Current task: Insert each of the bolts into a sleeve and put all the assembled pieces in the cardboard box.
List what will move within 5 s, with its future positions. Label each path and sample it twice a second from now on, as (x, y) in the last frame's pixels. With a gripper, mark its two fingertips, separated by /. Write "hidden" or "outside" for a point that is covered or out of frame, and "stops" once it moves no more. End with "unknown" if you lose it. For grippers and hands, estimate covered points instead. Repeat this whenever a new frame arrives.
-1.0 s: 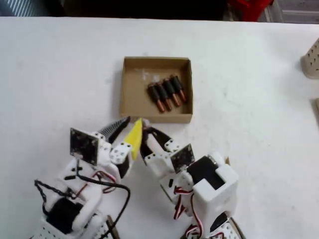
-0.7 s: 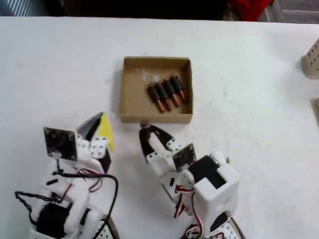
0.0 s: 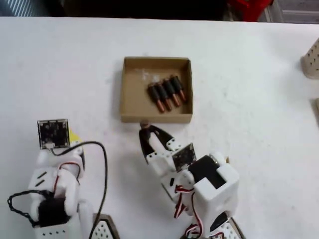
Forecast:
copper bolt in black sleeve: (145, 128) (146, 127) (156, 117) (167, 103) (178, 81) (182, 74) (183, 78) (183, 83) stops
left gripper: (63, 126)/(66, 126) (68, 144)/(71, 144) (70, 155)/(73, 155) (71, 160)/(74, 160) stops
right gripper: (142, 131)/(150, 127) (143, 130)/(151, 126) (152, 120)/(161, 117) (163, 106)/(172, 103) (174, 86)/(182, 83) (179, 77)/(187, 75) (179, 79)/(187, 77) (180, 80)/(188, 78) (189, 92)/(197, 91) (204, 110)/(212, 109) (219, 128)/(227, 128)

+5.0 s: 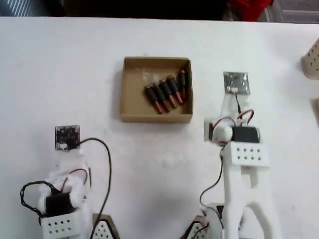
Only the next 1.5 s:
right gripper: (219, 128)/(227, 128) (212, 148)/(218, 148) (210, 142)/(215, 142) (208, 156)/(213, 156)

